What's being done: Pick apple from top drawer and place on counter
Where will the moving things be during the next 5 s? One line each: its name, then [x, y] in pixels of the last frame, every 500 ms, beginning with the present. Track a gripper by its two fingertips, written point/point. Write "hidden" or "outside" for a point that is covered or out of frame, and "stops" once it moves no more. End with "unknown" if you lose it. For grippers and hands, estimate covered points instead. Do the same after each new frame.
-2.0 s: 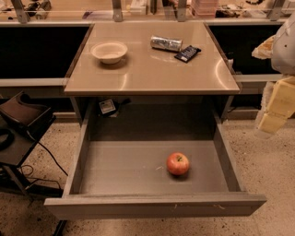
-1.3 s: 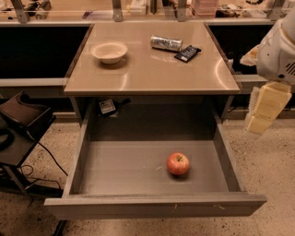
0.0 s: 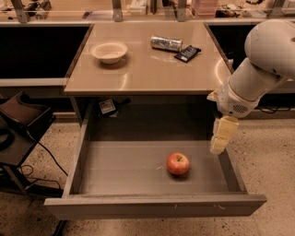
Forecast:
robot gripper: [215, 152]/[208, 97] [202, 161]/[193, 105] [189, 170]/[178, 113] [175, 178]/[165, 123] [165, 180]/[155, 129] [168, 174]/[163, 124] [171, 169]/[171, 118] [177, 176]/[180, 127] [182, 181]/[186, 132] [178, 183]/[181, 136] [175, 183]/[178, 140]

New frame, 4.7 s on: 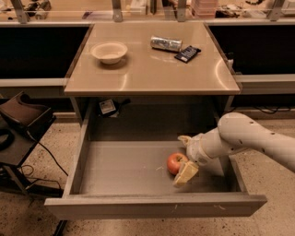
red apple: [178, 164] [178, 163] [177, 160] [178, 157] [185, 141] [194, 118] [199, 96] [203, 74] [205, 67] [208, 54] [210, 47]
robot gripper: [177, 184]/[179, 138] [174, 182]/[178, 141] [171, 174]/[176, 147] [173, 171]/[177, 145] [178, 154]/[183, 130] [186, 132]/[191, 108] [190, 108]/[195, 87] [195, 85]/[199, 66] [196, 77]/[201, 59] [199, 65]/[204, 47] [201, 58]/[206, 40]

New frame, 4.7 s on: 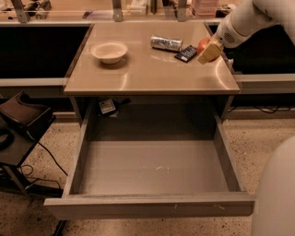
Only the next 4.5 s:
red apple: [209, 50] [211, 46] [213, 41] [212, 42] [204, 52] [200, 57] [195, 62] [192, 66] stops
robot gripper: [200, 61]/[205, 43] [202, 57]/[206, 39] [204, 52]/[208, 35] [203, 53]/[207, 35] [197, 63]/[200, 45] [193, 68]/[195, 50] [189, 73]/[191, 55] [186, 76]/[188, 59] [186, 79]/[189, 55] [186, 82]/[189, 52]

